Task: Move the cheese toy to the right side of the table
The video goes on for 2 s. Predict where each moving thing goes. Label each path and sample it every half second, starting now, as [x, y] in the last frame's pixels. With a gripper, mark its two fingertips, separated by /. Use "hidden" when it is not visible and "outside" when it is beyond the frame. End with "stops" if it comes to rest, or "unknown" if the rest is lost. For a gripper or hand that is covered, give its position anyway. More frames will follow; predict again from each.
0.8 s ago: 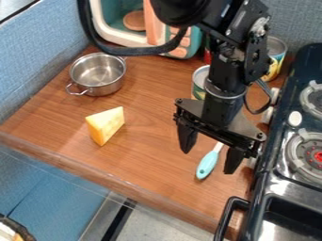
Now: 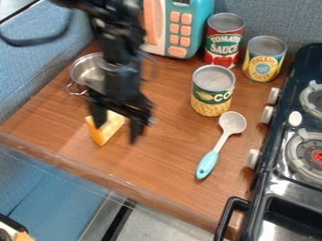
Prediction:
yellow toy cheese wedge: [105, 125] [105, 125] [103, 128] [114, 126] [141, 135]
black robot gripper: [99, 128]/[133, 143] [83, 118]/[110, 134] [87, 124]/[109, 139] [100, 123]/[123, 138] [126, 132]/[152, 147]

